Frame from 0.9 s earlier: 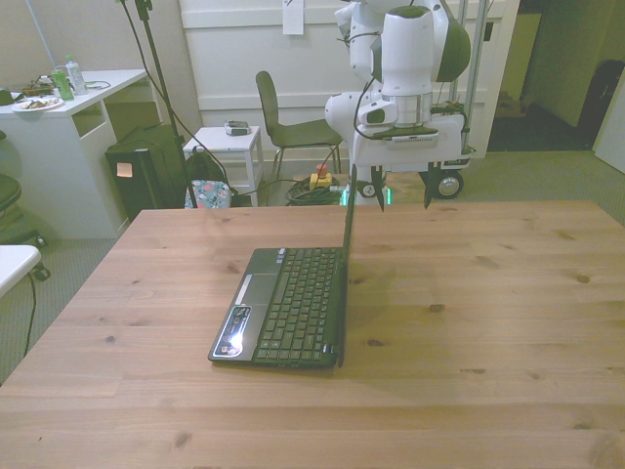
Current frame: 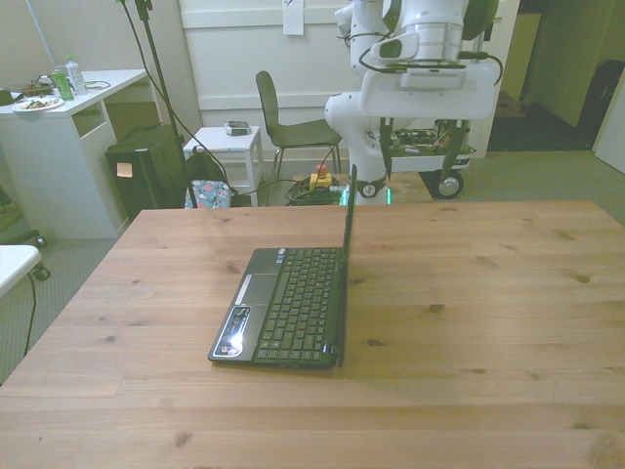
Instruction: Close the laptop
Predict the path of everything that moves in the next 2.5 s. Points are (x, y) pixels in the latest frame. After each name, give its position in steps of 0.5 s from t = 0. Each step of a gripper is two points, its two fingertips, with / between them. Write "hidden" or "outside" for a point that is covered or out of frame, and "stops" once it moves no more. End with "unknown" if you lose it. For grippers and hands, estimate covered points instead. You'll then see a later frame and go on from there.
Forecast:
black laptop: (303, 288) (303, 288) (302, 288) (300, 287) (291, 288) (281, 298)
robot gripper: (390, 180)/(440, 183) (363, 204)/(417, 207) (359, 206)/(397, 208) (348, 209)/(363, 210) (304, 210)/(309, 210) (262, 237)/(265, 237)

